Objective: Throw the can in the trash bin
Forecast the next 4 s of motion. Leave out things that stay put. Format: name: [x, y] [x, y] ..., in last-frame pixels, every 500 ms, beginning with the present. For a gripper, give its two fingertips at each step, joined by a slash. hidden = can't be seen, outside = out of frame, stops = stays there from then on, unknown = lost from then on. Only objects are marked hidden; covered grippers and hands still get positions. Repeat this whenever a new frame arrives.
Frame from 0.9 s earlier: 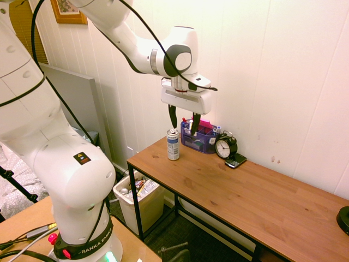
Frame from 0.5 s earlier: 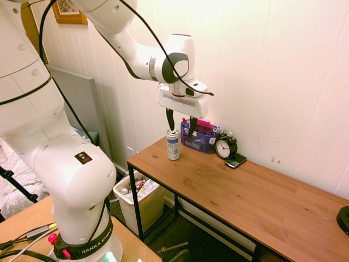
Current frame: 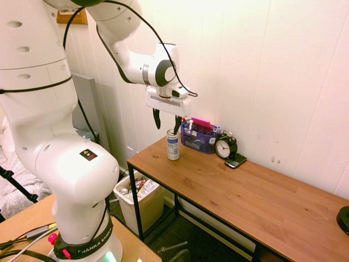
white and blue drink can: [173, 145] [172, 144] [172, 144] [172, 144] [171, 144] [157, 126] [142, 133] [140, 152] [141, 173]
gripper: [176, 134]/[161, 129] [178, 134]/[164, 128] [180, 137]/[166, 131] [180, 140]/[166, 135] [176, 140]/[166, 136] [163, 123]/[154, 120] [143, 125]/[134, 124] [142, 144]/[135, 141] [141, 142]/[133, 139]

